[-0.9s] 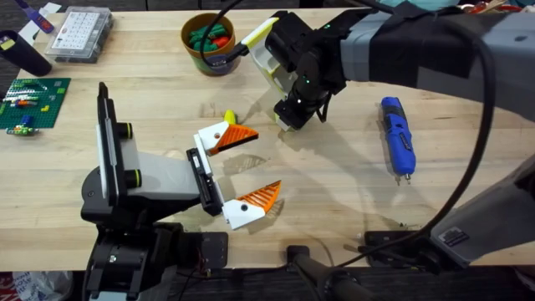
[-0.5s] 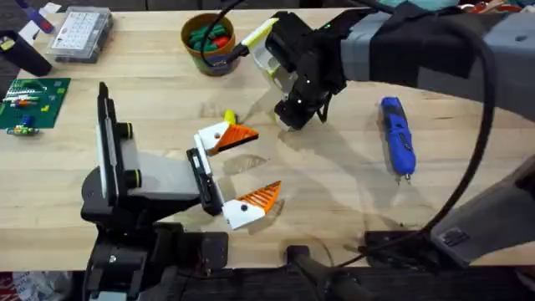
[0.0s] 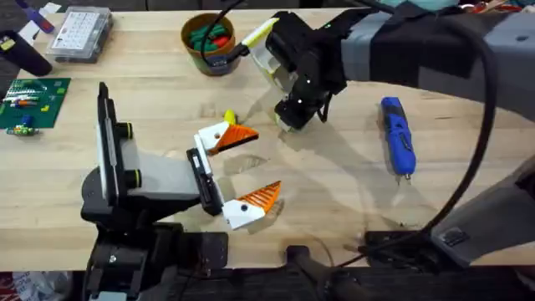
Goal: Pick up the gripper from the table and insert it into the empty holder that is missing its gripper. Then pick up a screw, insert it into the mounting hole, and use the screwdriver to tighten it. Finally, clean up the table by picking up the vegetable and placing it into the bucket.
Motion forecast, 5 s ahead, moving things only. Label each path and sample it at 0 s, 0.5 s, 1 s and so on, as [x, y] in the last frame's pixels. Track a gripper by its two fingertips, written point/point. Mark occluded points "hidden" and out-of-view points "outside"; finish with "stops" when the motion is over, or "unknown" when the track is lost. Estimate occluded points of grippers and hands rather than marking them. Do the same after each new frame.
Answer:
robot's right gripper: [288, 124]/[288, 124] [281, 137]/[304, 112] [307, 130]/[337, 97] [360, 158]/[396, 116] [373, 178]/[409, 137] [328, 168]/[358, 132] [286, 137]/[313, 108] [283, 138]/[308, 112] [282, 143]/[306, 119] [278, 140]/[302, 116] [279, 134]/[298, 115]

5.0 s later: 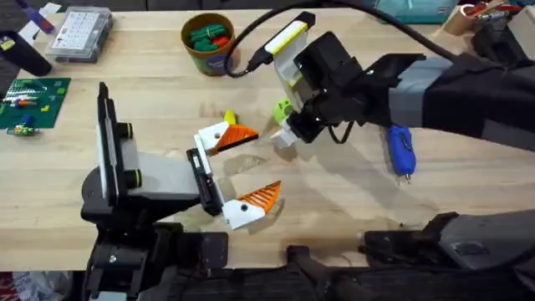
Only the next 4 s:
robot's right gripper: [279, 134]/[298, 115] [282, 131]/[294, 119] [283, 131]/[294, 120] [285, 129]/[294, 120] [293, 121]/[293, 121] [295, 120]/[295, 120] [299, 118]/[299, 118] [302, 108]/[302, 108] [314, 95]/[314, 95]

